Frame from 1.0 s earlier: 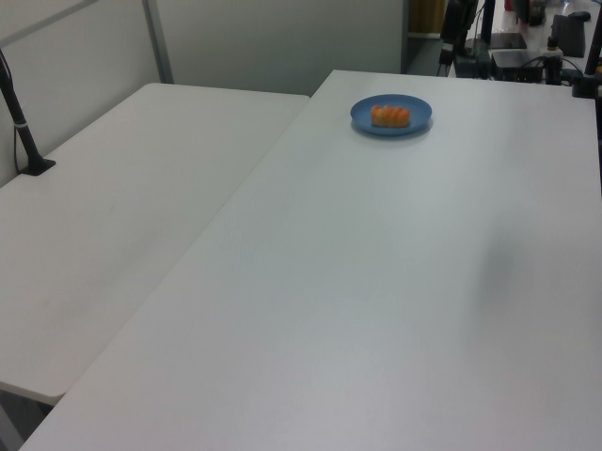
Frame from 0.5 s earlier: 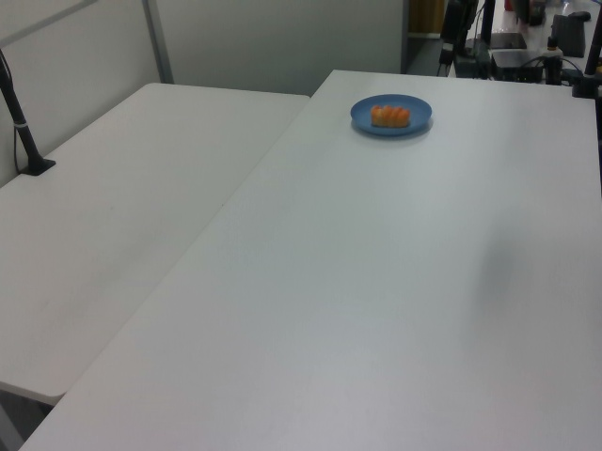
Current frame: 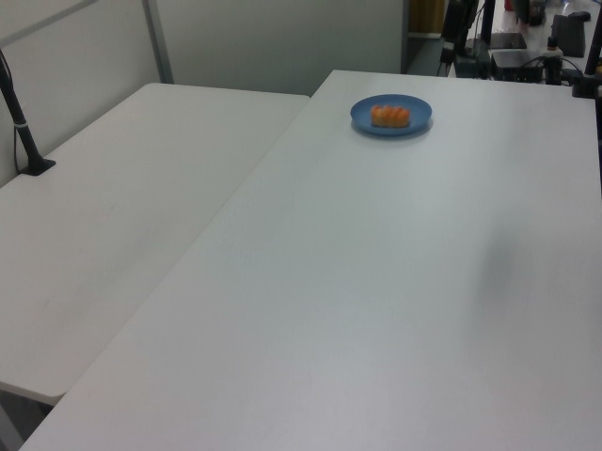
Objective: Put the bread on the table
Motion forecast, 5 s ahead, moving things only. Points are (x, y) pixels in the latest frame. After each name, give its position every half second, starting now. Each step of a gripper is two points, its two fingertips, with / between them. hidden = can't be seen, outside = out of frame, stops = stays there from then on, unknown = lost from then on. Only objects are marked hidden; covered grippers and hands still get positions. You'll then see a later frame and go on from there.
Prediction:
golden bread roll: (390, 116) (390, 116) (390, 116) (390, 116) (390, 116) (390, 116) (390, 116) (390, 116) (390, 116) (388, 89) (400, 73)
gripper: (456, 50)/(445, 62) (456, 49)/(451, 62) (454, 52)/(451, 66) (441, 27)/(436, 41) (428, 50)/(419, 67) (418, 79)/(407, 97) (405, 93)/(394, 112) (400, 103)/(390, 121) (396, 111)/(390, 120) (393, 87)/(388, 95) (404, 70)/(401, 77)

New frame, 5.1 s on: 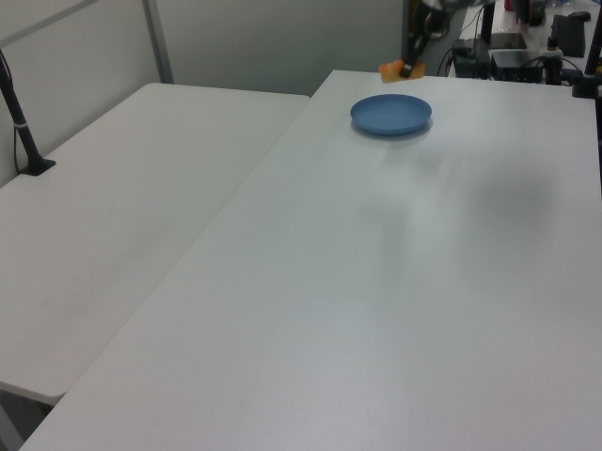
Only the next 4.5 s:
golden bread roll: (402, 70) (441, 94) (460, 158) (481, 254) (464, 307) (452, 337) (459, 343) stops
gripper: (409, 69)/(406, 76) (454, 81)/(453, 87) (464, 152)/(465, 160) (492, 250)/(497, 264) (467, 296)/(469, 312) (454, 324)/(455, 343) (461, 320)/(459, 355) (469, 280)/(460, 320) (466, 168)/(445, 196) (464, 73)/(440, 89)

